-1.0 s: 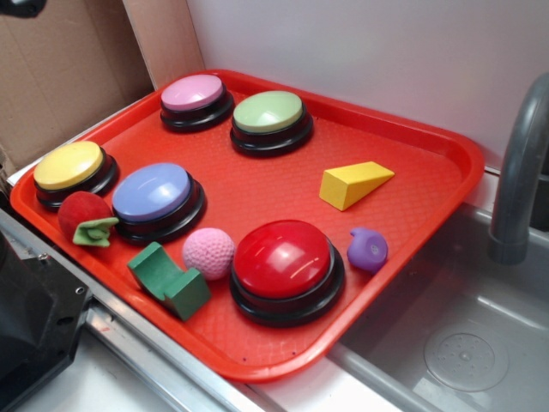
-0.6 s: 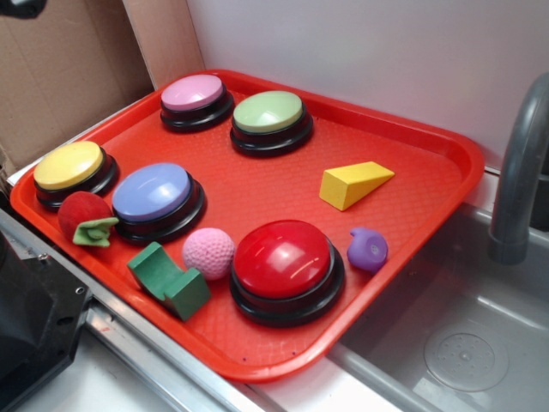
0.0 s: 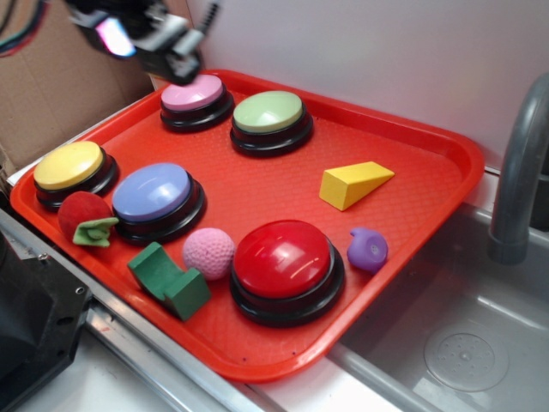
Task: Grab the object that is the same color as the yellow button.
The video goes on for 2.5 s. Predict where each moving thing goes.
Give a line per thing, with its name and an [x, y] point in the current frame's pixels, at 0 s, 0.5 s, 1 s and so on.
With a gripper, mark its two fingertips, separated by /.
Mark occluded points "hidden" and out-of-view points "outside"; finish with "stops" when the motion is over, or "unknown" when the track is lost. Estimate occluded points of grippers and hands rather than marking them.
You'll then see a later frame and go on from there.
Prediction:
yellow wedge block: [353, 184] [353, 183] [357, 182] [360, 180] [323, 123] [285, 67]
robot's right gripper: [130, 63]/[176, 82] [258, 141]/[308, 168] [321, 185]/[373, 217] [341, 191]/[383, 217] [313, 171]/[350, 198] [241, 50]/[283, 61]

